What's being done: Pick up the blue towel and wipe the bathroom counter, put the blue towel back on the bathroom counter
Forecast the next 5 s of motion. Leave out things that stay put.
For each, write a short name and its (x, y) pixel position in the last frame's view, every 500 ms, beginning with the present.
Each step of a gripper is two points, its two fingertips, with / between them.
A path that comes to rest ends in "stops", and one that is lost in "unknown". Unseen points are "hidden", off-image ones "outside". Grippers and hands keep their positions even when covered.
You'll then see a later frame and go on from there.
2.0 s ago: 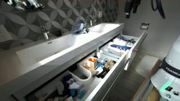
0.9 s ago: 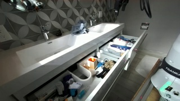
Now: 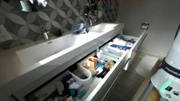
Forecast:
blue towel: (80, 28) (80, 28) (80, 28) (80, 28) (80, 29) (80, 29) (80, 29) (81, 28) (85, 25) (90, 23) (98, 22)
gripper: (93, 15)/(87, 17) (87, 17)/(82, 18) (87, 17)/(82, 18) (87, 22)/(81, 23) (85, 26)/(79, 27) (84, 28)/(78, 29) (82, 29)/(80, 30) (83, 28)/(82, 28) (86, 22)/(84, 22) (93, 18)/(91, 18) (102, 17)/(99, 17)

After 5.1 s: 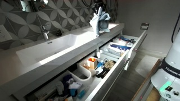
blue towel: (100, 22) (98, 26) (97, 31) (98, 33) (101, 33) (105, 32) (104, 32) (97, 34) (93, 36) (98, 34) (105, 32)
gripper: (102, 17)/(100, 18) (100, 20)/(98, 21) (97, 30)/(95, 31) (96, 32)/(94, 33) (100, 31)/(98, 32) (106, 30)/(104, 30) (104, 30)/(102, 31) (97, 32)/(95, 33) (92, 33)/(90, 34) (99, 31)/(97, 32) (105, 30)/(104, 31)

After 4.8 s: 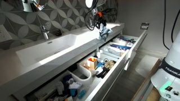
blue towel: (103, 33) (105, 32) (97, 35) (88, 39) (78, 43) (71, 46) (69, 47) (54, 53) (38, 59) (29, 65) (50, 58)
gripper: (104, 30)/(102, 31) (105, 30)/(103, 31) (97, 32)/(95, 34) (88, 35)/(86, 36) (79, 39)/(78, 40) (73, 42)/(71, 44) (72, 43)/(70, 44) (50, 52)/(48, 54) (30, 59)/(27, 62) (34, 59)/(31, 61) (55, 53)/(53, 54)

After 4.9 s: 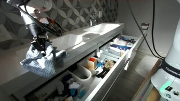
blue towel: (44, 61) (68, 51) (80, 48) (79, 47) (82, 40) (85, 32) (89, 25) (85, 24) (81, 22) (77, 24) (76, 27)
gripper: (49, 55)/(47, 56) (71, 48)/(70, 49) (83, 45)/(81, 46) (82, 43)/(80, 45) (89, 38)/(87, 39) (97, 34)/(95, 35) (91, 18)/(89, 18) (87, 11)/(84, 12) (83, 13)/(80, 13) (78, 18)/(76, 19) (80, 18)/(75, 19)

